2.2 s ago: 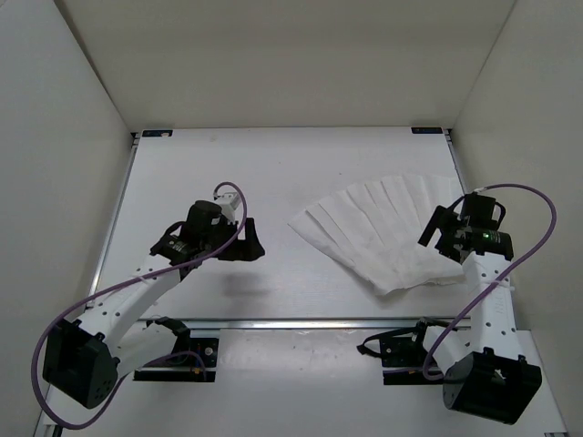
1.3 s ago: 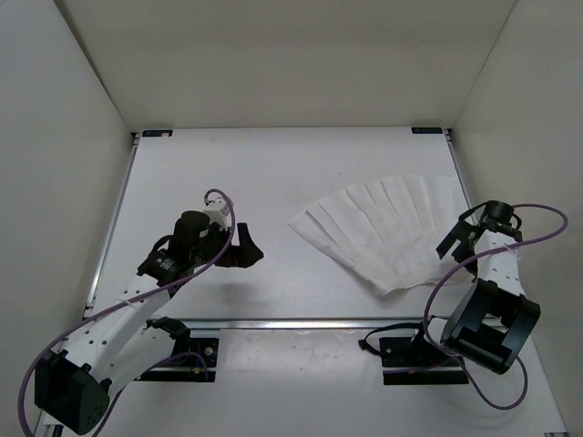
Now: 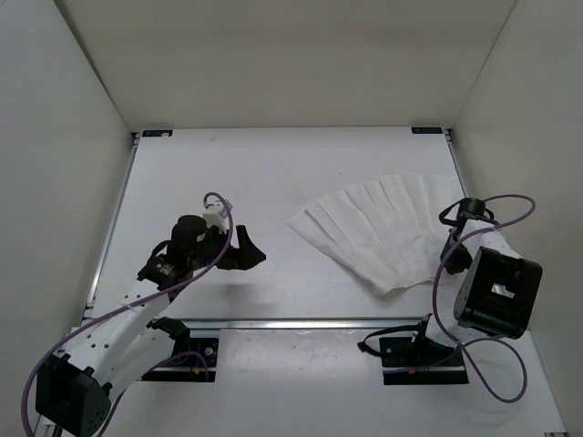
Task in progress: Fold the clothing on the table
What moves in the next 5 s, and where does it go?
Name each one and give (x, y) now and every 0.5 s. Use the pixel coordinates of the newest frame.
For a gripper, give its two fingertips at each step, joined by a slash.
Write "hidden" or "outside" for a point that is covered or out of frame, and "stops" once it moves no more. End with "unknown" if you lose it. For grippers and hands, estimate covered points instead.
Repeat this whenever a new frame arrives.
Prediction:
white pleated skirt: (389, 229) (350, 219) (306, 216) (295, 228) (301, 238) (300, 238) (295, 239) (290, 240) (298, 198) (289, 189) (257, 234)
robot's left gripper: (243, 251)/(267, 253) (243, 251)/(267, 252) (238, 243)/(262, 241) (247, 261)/(268, 254) (248, 288)/(271, 280) (259, 290)/(271, 285) (259, 257)/(259, 257) (242, 267)/(242, 267) (257, 215)/(257, 215) (241, 130)/(241, 130) (234, 267)/(234, 267)
robot's right gripper: (450, 271)/(450, 271) (367, 207)/(367, 207) (349, 157)/(349, 157) (354, 279)/(354, 279) (356, 275)/(356, 275) (356, 276)/(356, 276) (361, 263)/(361, 263) (350, 282)/(350, 282) (356, 242)/(356, 242) (380, 159)/(380, 159) (361, 284)/(361, 284)

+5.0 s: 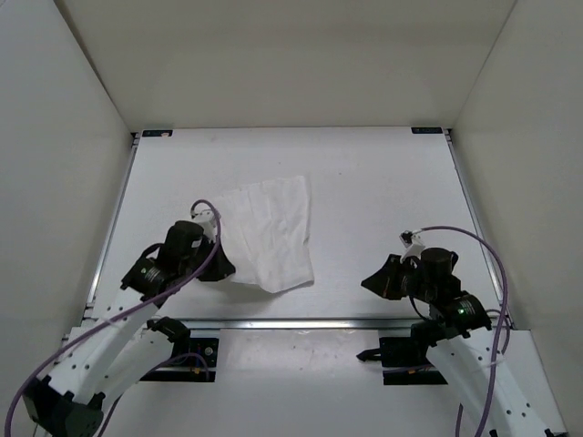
white pleated skirt: (257, 234) (248, 239) (248, 239) (248, 239) (251, 239) (275, 240) (306, 230) (278, 220) (246, 216) (230, 240) (230, 241)
robot's left gripper: (235, 265)/(235, 265) (229, 277)/(229, 277) (229, 278)/(229, 278) (230, 275)/(230, 275) (230, 276)/(230, 276) (235, 271)/(235, 271) (248, 263)/(248, 263) (250, 95)/(250, 95) (235, 246)/(235, 246) (231, 282)/(231, 282) (220, 263)/(248, 257)
robot's right gripper: (362, 283)/(362, 283) (331, 283)/(353, 284) (314, 268)/(336, 266) (305, 274)/(323, 272) (309, 277)/(309, 277) (333, 265)/(333, 265) (348, 274)/(348, 274) (384, 126)/(384, 126) (362, 269)/(362, 269) (334, 281)/(346, 280) (315, 245)/(337, 241)

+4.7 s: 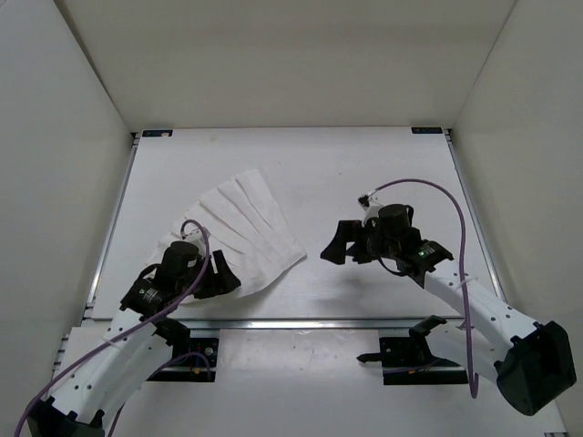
white pleated skirt: (230, 240) (230, 243) (230, 246) (231, 250) (252, 248) (274, 249) (281, 242) (319, 217) stops
robot's left gripper: (221, 283)/(242, 279) (218, 254)/(247, 246) (215, 263)/(245, 255) (212, 269)/(241, 259) (219, 273)/(247, 264) (236, 267)/(262, 263) (261, 240)/(262, 240) (265, 202)/(292, 201) (243, 244)/(269, 239) (251, 257)/(269, 251) (262, 257)/(267, 255)
robot's right gripper: (323, 255)/(345, 252) (306, 246)/(326, 242) (286, 247)/(303, 243) (294, 257)/(298, 256) (323, 236)/(323, 236) (341, 266)/(341, 266) (341, 268)/(341, 268) (341, 265)/(341, 265) (342, 259)/(353, 261) (337, 265)/(350, 268) (343, 266)/(343, 266)

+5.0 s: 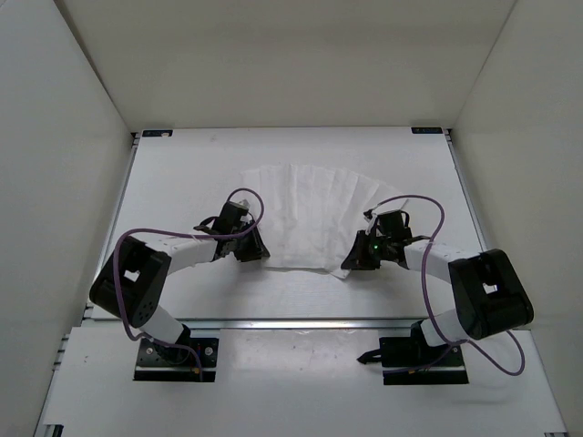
white pleated skirt: (319, 217) (316, 218) (314, 193) (314, 215) (315, 231) (316, 233) stops
robot's left gripper: (261, 257)/(268, 254) (265, 259)/(265, 259) (265, 219)/(265, 219) (268, 114)/(268, 114) (255, 238)/(255, 238) (269, 229)/(269, 229) (246, 211)/(271, 204) (269, 198)/(271, 198) (277, 213)/(286, 211) (267, 204)/(283, 204) (273, 206)/(273, 206)
robot's right gripper: (343, 266)/(343, 266) (346, 261)/(346, 261) (348, 219)/(348, 219) (367, 140)/(367, 140) (346, 268)/(346, 268) (352, 249)/(352, 249) (361, 216)/(369, 223) (334, 220)/(344, 222) (324, 207)/(341, 209) (328, 218)/(346, 218) (341, 221)/(341, 221)

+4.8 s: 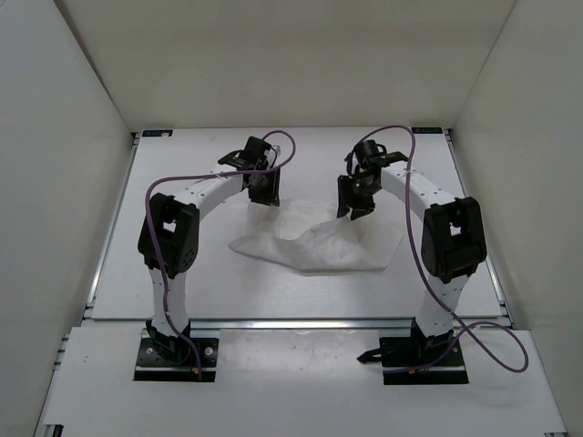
white pleated skirt: (318, 236) (319, 236) (321, 236) (324, 231) (324, 223) (324, 223) (325, 223) (323, 223) (319, 225) (314, 227) (311, 228)
robot's left gripper: (269, 204)/(279, 204) (269, 205)/(269, 205) (276, 208)/(276, 208) (273, 192)/(279, 192) (255, 178)/(263, 178) (295, 216)/(295, 216) (297, 219)/(297, 219) (291, 217)/(291, 217) (284, 214)/(284, 214) (278, 235)/(278, 235) (277, 239)/(277, 239)
robot's right gripper: (339, 219)/(348, 219) (353, 219)/(353, 219) (367, 228)/(367, 228) (370, 211)/(370, 211) (373, 175)/(379, 176) (323, 222)/(323, 222) (328, 227)/(328, 227) (347, 221)/(347, 221) (361, 217)/(361, 217) (355, 198)/(378, 200) (363, 243)/(389, 246)

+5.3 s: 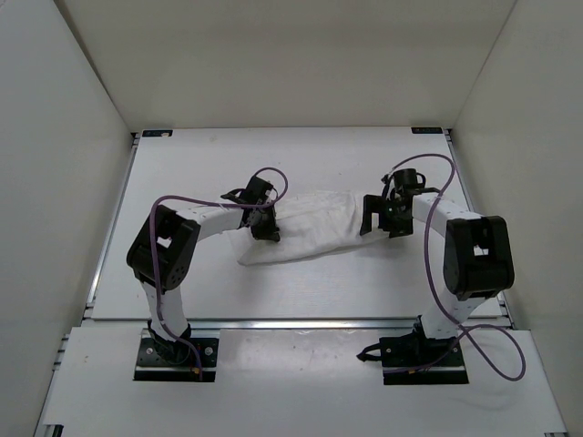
white pleated skirt: (310, 227) (307, 226) (301, 214) (293, 218) (285, 217) (285, 216) (287, 211) (289, 210) stops
robot's left gripper: (277, 239)/(277, 239) (278, 239)/(278, 239) (286, 232)/(286, 232) (290, 227)/(290, 227) (272, 221)/(272, 221) (254, 243)/(254, 243) (269, 235)/(269, 235) (272, 232)/(272, 232) (253, 227)/(261, 221) (269, 200)/(275, 197) (269, 251)/(270, 250)
robot's right gripper: (362, 233)/(388, 235) (374, 229)/(374, 229) (360, 179)/(360, 179) (289, 213)/(289, 213) (287, 205)/(287, 205) (288, 201)/(288, 201) (265, 212)/(265, 212) (263, 214)/(280, 209) (306, 172)/(306, 172) (289, 215)/(289, 215) (299, 215)/(299, 215)

